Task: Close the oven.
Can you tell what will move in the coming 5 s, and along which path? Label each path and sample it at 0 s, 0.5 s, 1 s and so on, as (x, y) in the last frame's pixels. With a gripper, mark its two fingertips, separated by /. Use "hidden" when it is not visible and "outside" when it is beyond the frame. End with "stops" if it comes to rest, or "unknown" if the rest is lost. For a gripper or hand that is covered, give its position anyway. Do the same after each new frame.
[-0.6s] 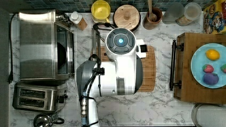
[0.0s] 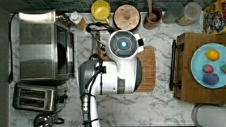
gripper: (117, 54)/(113, 52) (112, 47)/(109, 47) (114, 46)/(111, 46) (115, 53)/(113, 53) (109, 50)/(106, 50) (106, 53)/(104, 53) (105, 53)/(103, 53) (102, 55)/(99, 55) (101, 54)/(99, 54) (101, 54)/(99, 54) (99, 53)/(96, 53)

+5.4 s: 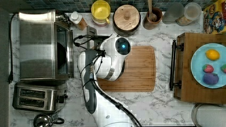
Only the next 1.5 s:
glass toaster oven door: (83, 53) (78, 52) (70, 52) (64, 52)
gripper: (95, 52)/(92, 52) (87, 51)/(84, 51) (68, 52)/(65, 53) (58, 54)/(55, 55)

